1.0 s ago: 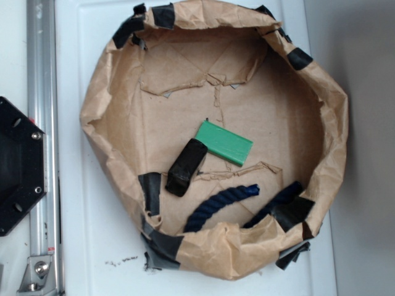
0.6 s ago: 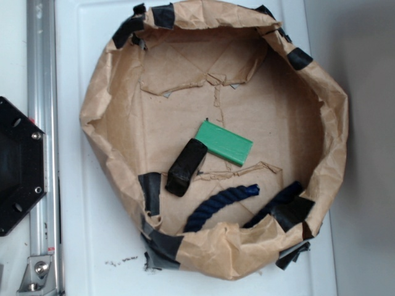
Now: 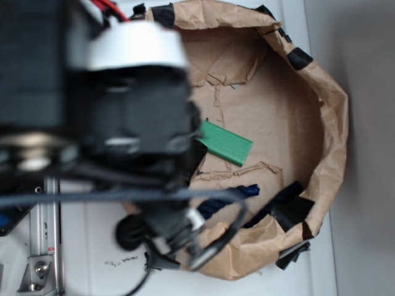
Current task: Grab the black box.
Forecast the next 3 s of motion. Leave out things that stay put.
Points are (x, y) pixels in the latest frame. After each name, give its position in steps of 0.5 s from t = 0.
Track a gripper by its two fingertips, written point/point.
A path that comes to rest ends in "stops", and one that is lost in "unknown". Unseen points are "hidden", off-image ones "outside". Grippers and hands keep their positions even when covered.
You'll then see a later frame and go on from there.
black robot gripper: (80, 157)/(179, 228) (119, 116)/(202, 176) (125, 102)/(205, 158) (125, 102)/(205, 158) (143, 112)/(217, 163) (150, 135)/(212, 176) (154, 148)/(209, 184)

